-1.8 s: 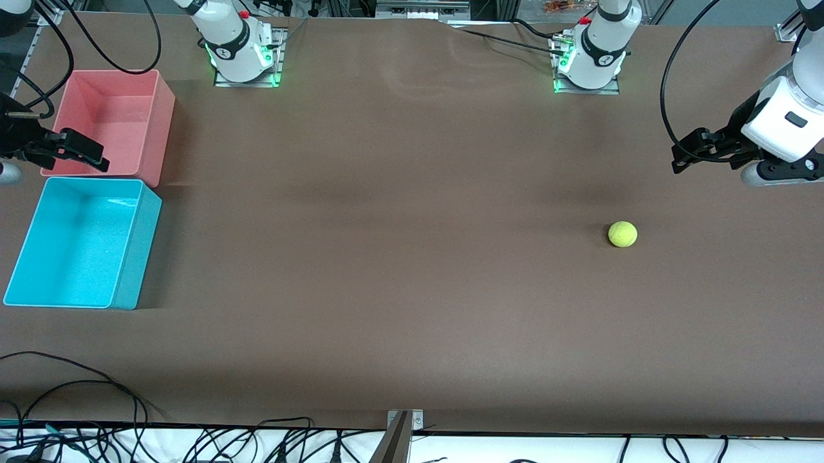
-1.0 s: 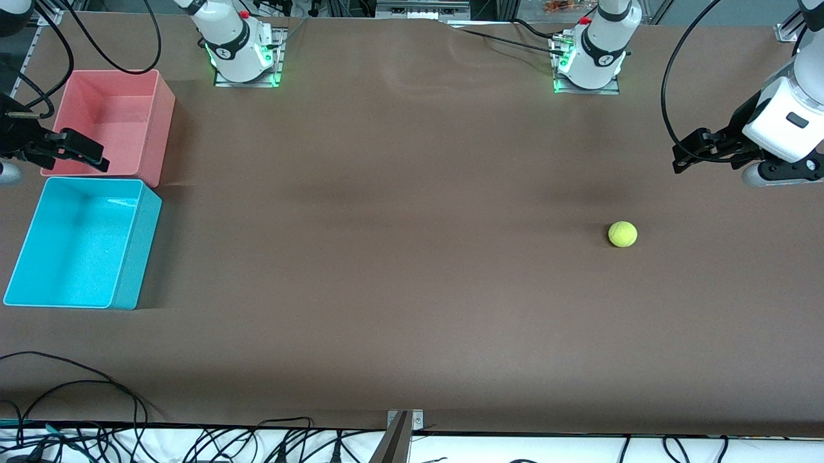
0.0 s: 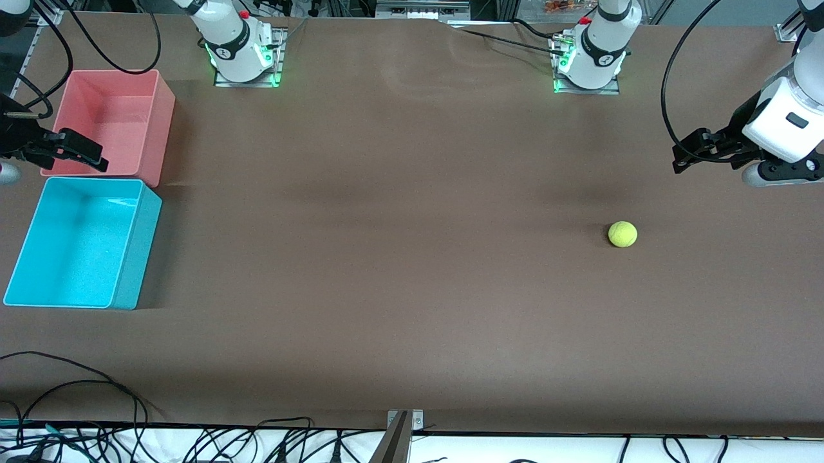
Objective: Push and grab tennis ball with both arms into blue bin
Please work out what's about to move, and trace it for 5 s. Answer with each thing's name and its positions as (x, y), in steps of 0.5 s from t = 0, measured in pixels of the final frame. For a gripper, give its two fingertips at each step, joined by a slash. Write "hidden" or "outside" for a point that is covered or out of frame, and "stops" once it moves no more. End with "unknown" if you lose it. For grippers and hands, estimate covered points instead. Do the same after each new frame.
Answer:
robot's left gripper: (678, 167)/(730, 163) (678, 167)/(730, 163) (678, 167)/(730, 163) (678, 166)/(730, 163) (677, 166)/(729, 162) (691, 174)/(742, 168) (678, 181)/(727, 175) (676, 182)/(725, 177) (682, 195)/(728, 187) (670, 209)/(711, 203) (651, 213)/(691, 217)

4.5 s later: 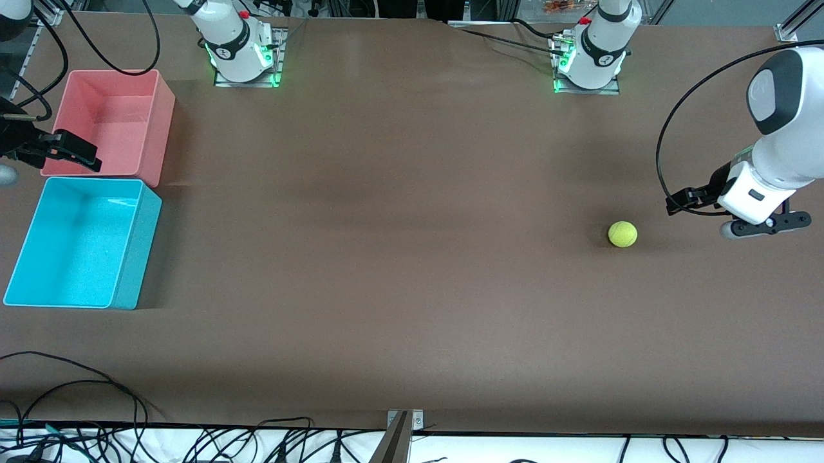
yellow-green tennis ball: (622, 234) (622, 234) (622, 234) (622, 234) (622, 234) (622, 234) (622, 234) (621, 234) (610, 235) (534, 239) (444, 235)
robot's left gripper: (670, 209)/(712, 203) (651, 213)/(691, 217) (643, 216)/(674, 227) (664, 221)/(668, 224) (668, 232)/(668, 233) (656, 226)/(657, 227) (651, 229)/(651, 229) (647, 232)/(647, 232) (625, 237)/(625, 237) (556, 235)/(556, 235) (555, 239)/(555, 239)

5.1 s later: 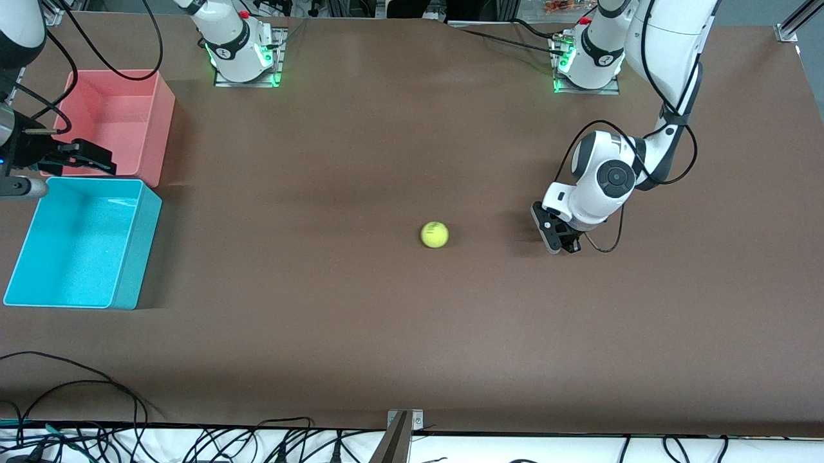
yellow-green tennis ball: (434, 234) (371, 228) (308, 222) (246, 216) (205, 210) hidden hidden (175, 205) hidden (174, 202) (175, 199)
robot's left gripper: (554, 239)/(555, 239) (557, 243)/(557, 243) (578, 250)/(579, 250) (586, 235)/(594, 245) (593, 218)/(619, 248) (622, 219)/(654, 248) (638, 213)/(672, 240) (667, 191)/(709, 215) (688, 163)/(735, 187) (707, 144)/(763, 165) (698, 144)/(755, 152)
robot's right gripper: (62, 170)/(111, 170) (108, 194)/(147, 183) (158, 205)/(192, 182) (185, 218)/(210, 187) (177, 229)/(200, 198) (171, 241)/(189, 208) (174, 240)/(187, 208) (175, 235)/(181, 202) (176, 226)/(181, 194) (176, 217)/(179, 185) (178, 210)/(180, 189)

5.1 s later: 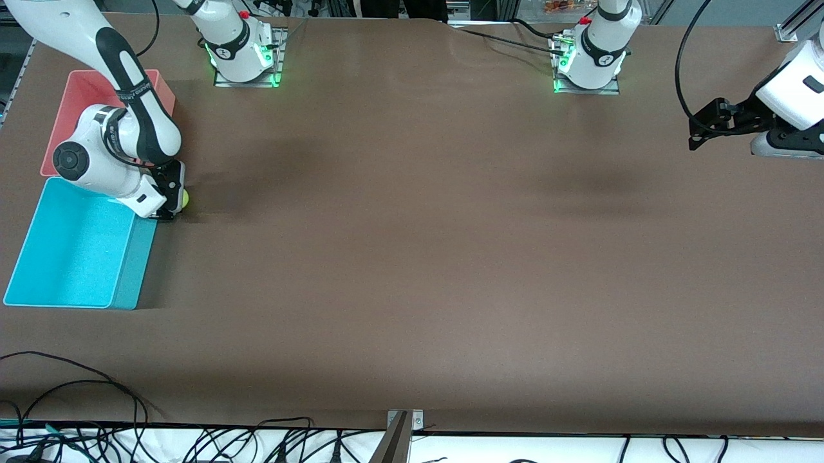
yellow-green tennis ball: (175, 198) (160, 206) (118, 210) (77, 214) (82, 219) (87, 224) stops
robot's right gripper: (178, 210)/(180, 189) (169, 221)/(172, 199) (129, 228)/(135, 204) (80, 226)/(90, 203) (87, 235)/(103, 215) (69, 237)/(89, 209) (47, 230)/(69, 199) (32, 210)/(57, 177) (13, 183)/(53, 153) (46, 164)/(93, 157) (85, 184)/(130, 184)

